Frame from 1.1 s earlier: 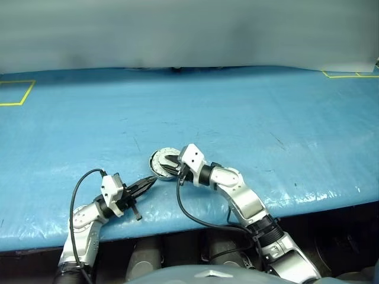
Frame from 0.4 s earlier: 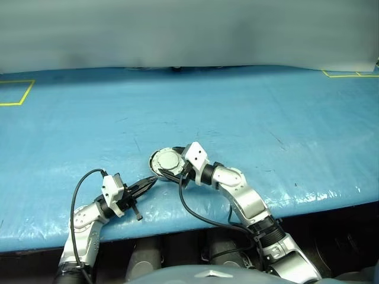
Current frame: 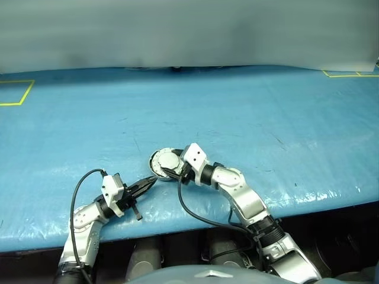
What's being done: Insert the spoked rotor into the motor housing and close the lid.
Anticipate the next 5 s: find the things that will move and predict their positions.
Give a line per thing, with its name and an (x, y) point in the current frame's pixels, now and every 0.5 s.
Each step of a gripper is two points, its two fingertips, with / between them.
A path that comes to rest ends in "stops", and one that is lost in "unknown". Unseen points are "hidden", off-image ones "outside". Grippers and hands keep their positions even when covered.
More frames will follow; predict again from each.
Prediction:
round gray motor lid: (166, 162) (164, 162) (162, 162) (162, 162) (163, 162) (164, 162) (164, 162) (163, 162) (163, 162) (164, 158) (167, 149)
round gray motor housing: (164, 165) (163, 166) (162, 166) (162, 166) (163, 165) (164, 165) (164, 165) (163, 164) (163, 164) (164, 161) (167, 152)
left gripper: (156, 176)/(158, 178) (155, 177)/(157, 179) (155, 178)/(157, 179) (154, 176)/(156, 177) (153, 170)/(155, 171) (153, 163)/(155, 165) (151, 163)/(153, 165) (149, 166)/(151, 167) (150, 166)/(152, 168) (151, 164)/(153, 166) (154, 158)/(156, 161)
right gripper: (161, 168)/(171, 151) (158, 167)/(169, 151) (155, 166)/(167, 151) (154, 167)/(166, 151) (155, 167)/(167, 151) (156, 167)/(167, 151) (156, 164)/(170, 148) (160, 160)/(172, 153) (169, 160)/(173, 165) (175, 157)/(178, 161) (179, 148)/(182, 153)

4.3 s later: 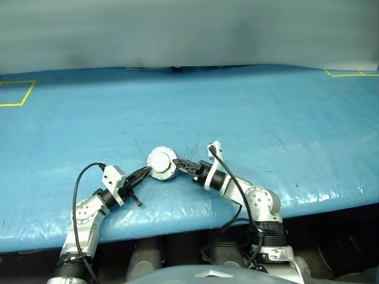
round gray motor lid: (162, 162) (166, 153) (169, 144) (165, 145) (157, 152) (153, 150) (135, 135) (126, 124) stops
round gray motor housing: (162, 164) (166, 155) (169, 146) (165, 147) (157, 153) (153, 152) (135, 138) (126, 127) stops
left gripper: (150, 166)/(152, 168) (153, 160)/(155, 163) (156, 154)/(158, 159) (158, 149)/(158, 156) (159, 146)/(157, 155) (155, 144)/(154, 153) (136, 128)/(136, 138) (123, 113)/(125, 127) (122, 119)/(127, 135) (142, 132)/(151, 150) (162, 146)/(176, 165)
right gripper: (173, 160)/(176, 164) (178, 151)/(181, 156) (182, 143)/(185, 148) (179, 143)/(182, 149) (171, 149)/(174, 154) (174, 141)/(177, 148) (187, 135)/(189, 143) (193, 135)/(195, 144) (194, 139)/(199, 144) (198, 146)/(209, 143) (202, 152)/(219, 141)

